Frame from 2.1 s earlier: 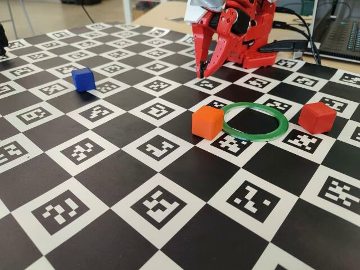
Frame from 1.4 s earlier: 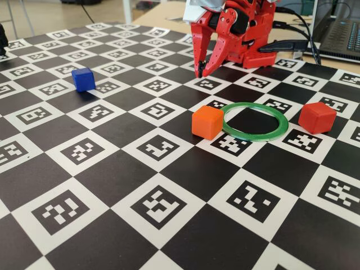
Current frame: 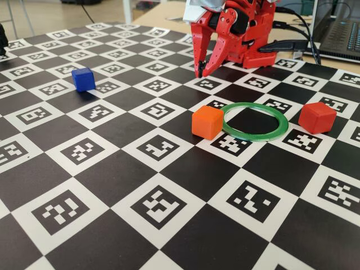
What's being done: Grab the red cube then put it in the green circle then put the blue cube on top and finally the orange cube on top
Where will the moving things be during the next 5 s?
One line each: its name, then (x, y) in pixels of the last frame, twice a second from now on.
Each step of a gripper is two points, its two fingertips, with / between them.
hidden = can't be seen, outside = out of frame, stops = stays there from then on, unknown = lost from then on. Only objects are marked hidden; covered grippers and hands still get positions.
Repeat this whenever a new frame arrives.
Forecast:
red robot gripper: (204, 76)/(198, 76) (204, 76)/(198, 76) (203, 70)/(198, 70) (210, 44)/(208, 42) (232, 31)/(232, 29) (256, 22)/(258, 20) (297, 45)/(312, 39) (308, 89)/(317, 77) (310, 116)/(313, 97) (313, 126)/(312, 104) (318, 134)/(312, 109)

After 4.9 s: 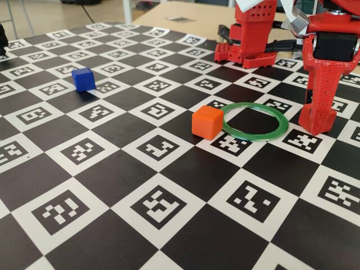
red cube: (317, 118) (317, 118) (317, 118) (317, 118) (317, 118) (317, 118) (317, 118) (315, 117) (314, 114) (299, 87) (289, 65)
red robot gripper: (315, 134)/(312, 109) (331, 133)/(311, 107) (345, 133)/(310, 105) (359, 134)/(313, 107) (346, 139)/(303, 110) (339, 140)/(301, 111) (337, 139)/(302, 111) (329, 133)/(306, 111) (324, 127)/(308, 108) (304, 101)/(300, 83) (284, 76)/(295, 61)

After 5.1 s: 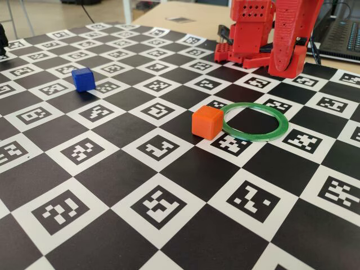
red cube: (287, 61) (276, 77) (265, 94) (258, 105) (257, 107) (255, 111) (251, 111) stops
red robot gripper: (281, 71)/(295, 57) (269, 87)/(283, 73) (258, 103)/(272, 89) (251, 115)/(265, 100) (251, 117)/(264, 102) (249, 121)/(262, 106) (246, 121)/(259, 106) (243, 124)/(258, 107) (240, 127)/(258, 107) (233, 106)/(252, 87) (199, 59)/(223, 46)

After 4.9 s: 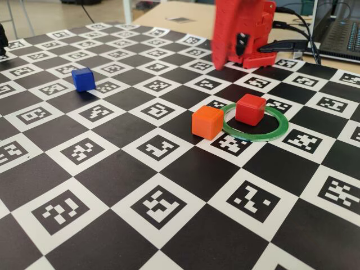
red robot gripper: (219, 69)/(240, 54) (121, 16)/(155, 15) (86, 13)/(124, 8) (58, 43)/(102, 35) (58, 74)/(99, 63) (61, 88)/(101, 77) (60, 91)/(101, 79) (62, 94)/(104, 84) (59, 93)/(103, 84) (55, 92)/(100, 84) (63, 90)/(98, 84)

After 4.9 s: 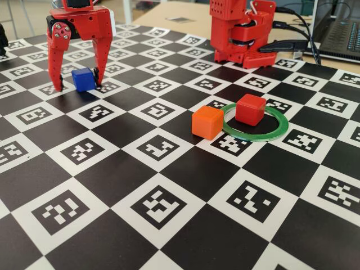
blue cube: (83, 80) (85, 69) (94, 29) (154, 13) (223, 18) (260, 45) (269, 55) (263, 60) (258, 68) (252, 77) (251, 82)
red robot gripper: (60, 91)/(98, 85) (73, 79)/(98, 74) (79, 40)/(108, 35) (136, 25)/(166, 16) (206, 34)/(231, 19) (245, 62)/(267, 43) (253, 71)/(274, 52) (249, 77)/(268, 57) (245, 85)/(263, 65) (241, 93)/(258, 73) (238, 98)/(257, 78)

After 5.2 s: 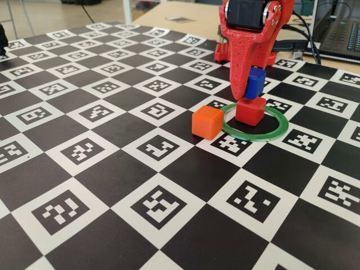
red robot gripper: (238, 100)/(257, 79) (243, 100)/(262, 80) (243, 103)/(261, 83) (243, 104)/(261, 84) (239, 107)/(259, 86) (228, 102)/(252, 81) (213, 91)/(241, 72) (198, 80)/(231, 62) (190, 88)/(224, 69) (188, 108)/(221, 87) (185, 128)/(217, 104)

